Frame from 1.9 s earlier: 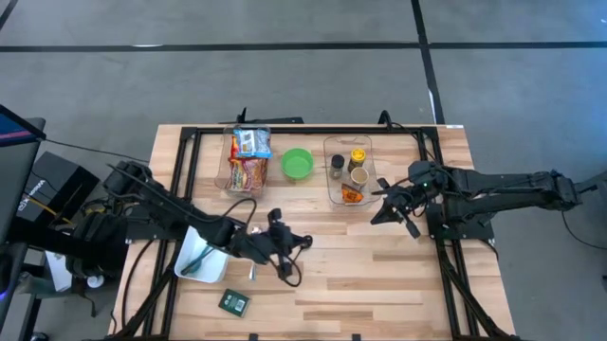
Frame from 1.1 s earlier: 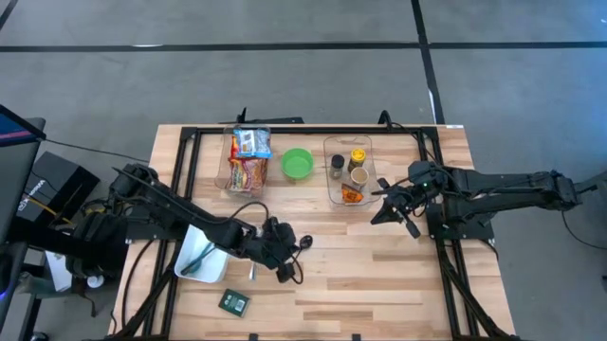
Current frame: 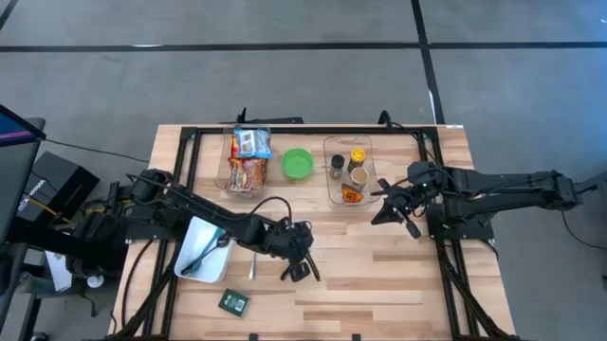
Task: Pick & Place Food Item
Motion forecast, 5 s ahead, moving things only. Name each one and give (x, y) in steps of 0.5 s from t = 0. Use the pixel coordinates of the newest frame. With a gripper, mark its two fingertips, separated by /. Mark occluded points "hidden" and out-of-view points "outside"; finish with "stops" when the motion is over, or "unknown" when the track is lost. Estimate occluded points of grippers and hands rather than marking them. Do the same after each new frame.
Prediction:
robot's left gripper: (309, 252)/(309, 252) (300, 246)/(300, 246) (298, 248)/(298, 248) (294, 249)/(294, 249) (290, 250)/(292, 253) (303, 250)/(307, 258) (324, 255)/(326, 262) (343, 258)/(343, 259) (347, 257)/(347, 257) (355, 267)/(355, 267) (364, 277)/(364, 277)

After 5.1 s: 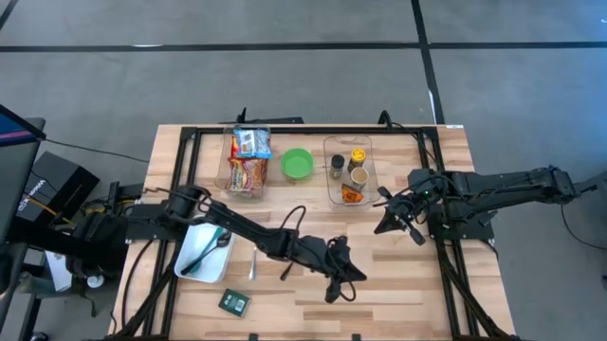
robot's left gripper: (365, 280)/(365, 280) (343, 278)/(343, 278) (298, 253)/(298, 253) (295, 256)/(295, 256) (299, 254)/(300, 254) (295, 249)/(300, 255) (294, 253)/(300, 260) (293, 253)/(296, 258) (290, 250)/(293, 253) (289, 246)/(290, 249) (290, 245)/(290, 246)

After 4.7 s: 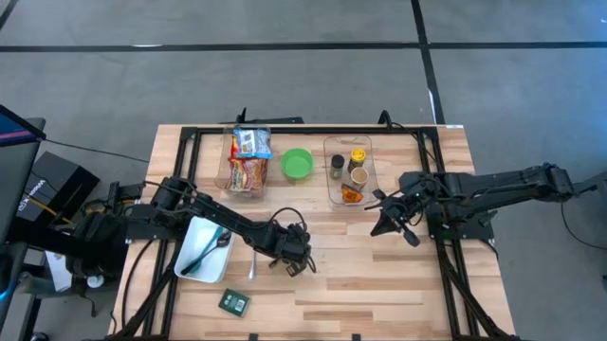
black spoon: (291, 250) (291, 248) (291, 247) (293, 245) (294, 243) (296, 242) (298, 238) (283, 235) (252, 237) (222, 236) (206, 235)
robot's left gripper: (289, 246)/(290, 247) (290, 244)/(291, 245) (292, 243)/(292, 244) (293, 242)/(293, 243) (294, 242)/(294, 243) (296, 242)/(296, 242) (299, 238)/(299, 238) (287, 235)/(287, 236) (253, 238)/(253, 238) (223, 236)/(223, 236) (204, 236)/(204, 236)

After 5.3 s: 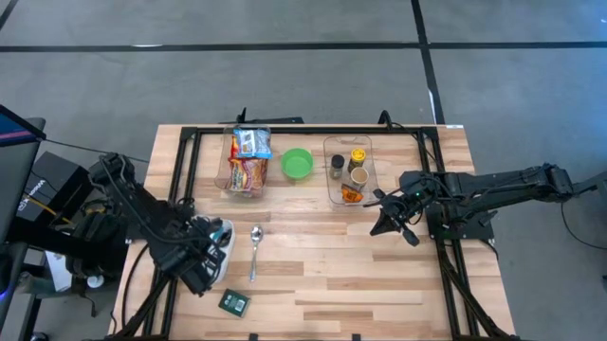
black spoon: (202, 238) (205, 242) (208, 246) (208, 249) stops
robot's left gripper: (204, 239)/(205, 239) (208, 241)/(208, 242) (210, 244)/(210, 244) (209, 243)/(211, 245) (206, 244)/(210, 248) (223, 240)/(226, 244) (235, 217)/(237, 221) (236, 208)/(238, 213) (269, 227)/(271, 232) (292, 236)/(293, 241) (293, 243)/(293, 248)

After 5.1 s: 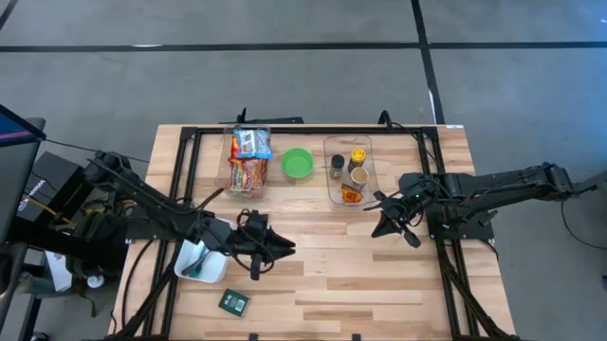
robot's left gripper: (295, 246)/(295, 251) (308, 272)/(308, 276) (304, 252)/(304, 252) (273, 228)/(273, 228) (256, 240)/(256, 240) (255, 240)/(255, 240) (259, 242)/(259, 242) (255, 246)/(255, 246) stops
robot's right gripper: (372, 237)/(372, 237) (372, 237)/(372, 237) (372, 237)/(372, 237) (372, 237)/(372, 237) (372, 237)/(372, 237) (372, 237)/(372, 237) (372, 236)/(372, 236) (369, 228)/(369, 228) stops

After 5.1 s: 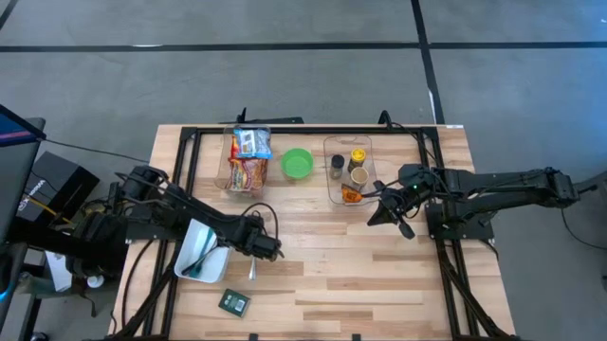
silver spoon: (255, 250) (254, 250) (253, 249) (253, 249) (260, 246) (266, 243) (276, 240) (290, 239) (290, 238) (281, 237) (273, 236)
robot's left gripper: (252, 248)/(258, 250) (251, 248)/(257, 250) (253, 248)/(255, 249) (254, 248)/(255, 249) (256, 249)/(257, 249) (261, 246)/(261, 246) (278, 238)/(279, 239) (292, 238)/(293, 239) (293, 236)/(294, 236) (293, 234)/(294, 235) (277, 238)/(277, 238)

